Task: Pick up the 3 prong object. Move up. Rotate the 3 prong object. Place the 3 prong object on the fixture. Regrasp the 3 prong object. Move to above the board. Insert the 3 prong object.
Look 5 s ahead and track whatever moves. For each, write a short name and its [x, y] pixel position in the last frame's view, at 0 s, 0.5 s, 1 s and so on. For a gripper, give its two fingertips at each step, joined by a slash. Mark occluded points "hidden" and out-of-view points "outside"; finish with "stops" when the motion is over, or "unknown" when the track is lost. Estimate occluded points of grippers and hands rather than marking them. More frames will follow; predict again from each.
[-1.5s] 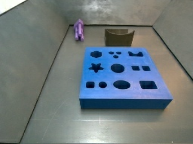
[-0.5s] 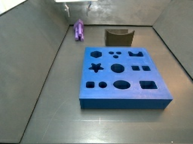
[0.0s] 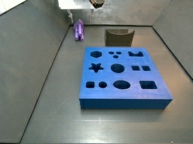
purple 3 prong object: [79, 29] [79, 30] [80, 30] [80, 29] [79, 29] [79, 23] [81, 18] [86, 15] [81, 15] [78, 15] [76, 14]
gripper: [89, 23]/[74, 23] [88, 27]/[74, 28] [85, 30]/[77, 30] [84, 29]/[77, 29] [83, 29]/[77, 29] [83, 24]/[77, 24] [86, 19]/[79, 19] [90, 17]/[82, 17] [90, 17]/[82, 17] [89, 17]/[83, 16] [88, 18]/[84, 16]

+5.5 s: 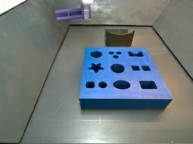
purple 3 prong object: [74, 13] [74, 12] [77, 11] [80, 11] [83, 11] [84, 11] [85, 15] [85, 23] [85, 29] stops
gripper: [87, 18]/[85, 16] [86, 18]/[87, 16] [84, 18]/[88, 16] [83, 18]/[89, 16] [82, 17]/[90, 16] [82, 17]/[90, 17] [82, 18]/[90, 18] [82, 29]/[90, 29] [80, 37]/[93, 36] [79, 30]/[95, 29] [78, 19]/[95, 18]

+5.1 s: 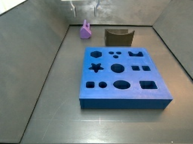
gripper: [77, 16]/[95, 15] [78, 19]/[94, 16] [79, 19]/[92, 15] [81, 20]/[90, 15] [84, 20]/[88, 15] [87, 20]/[85, 15] [90, 20]/[82, 15] [93, 19]/[80, 16] [94, 18]/[78, 17] [95, 17]/[77, 18] [94, 22]/[77, 22]

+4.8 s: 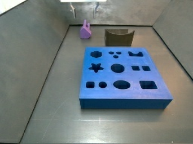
purple 3 prong object: [86, 30] [86, 30] [86, 30] [85, 27] [85, 17] [84, 7] [83, 0] [89, 4] [99, 9] [108, 9] [119, 2]
gripper: [94, 19]/[77, 19] [94, 28]/[78, 28] [94, 36]/[78, 36] [90, 32]/[83, 33] [90, 24]/[83, 24] [90, 13]/[82, 13] outside/[81, 0] [95, 11]/[87, 11] [105, 17]/[96, 17] [113, 19]/[104, 19] [127, 7]/[117, 8]

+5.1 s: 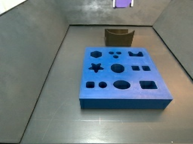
purple 3 prong object: [122, 1] [121, 3] [120, 7] [120, 12] [119, 24] [119, 25] [121, 30] stops
gripper: [129, 7]/[119, 8] [129, 6]/[119, 7] [129, 6]/[119, 6] [128, 15]/[118, 15] [126, 29]/[117, 28] [126, 29]/[117, 29] [133, 24]/[113, 24] [138, 6]/[115, 7] outside outside outside

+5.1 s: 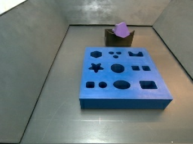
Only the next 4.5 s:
purple 3 prong object: [121, 30] [121, 30] [121, 30] [121, 30] [121, 30] [121, 30] [121, 30] [121, 30] [121, 30] [127, 14]
gripper: outside outside outside outside outside outside [133, 16]/[112, 15] [131, 27]/[112, 27] [125, 33]/[117, 33] [130, 19]/[121, 20]

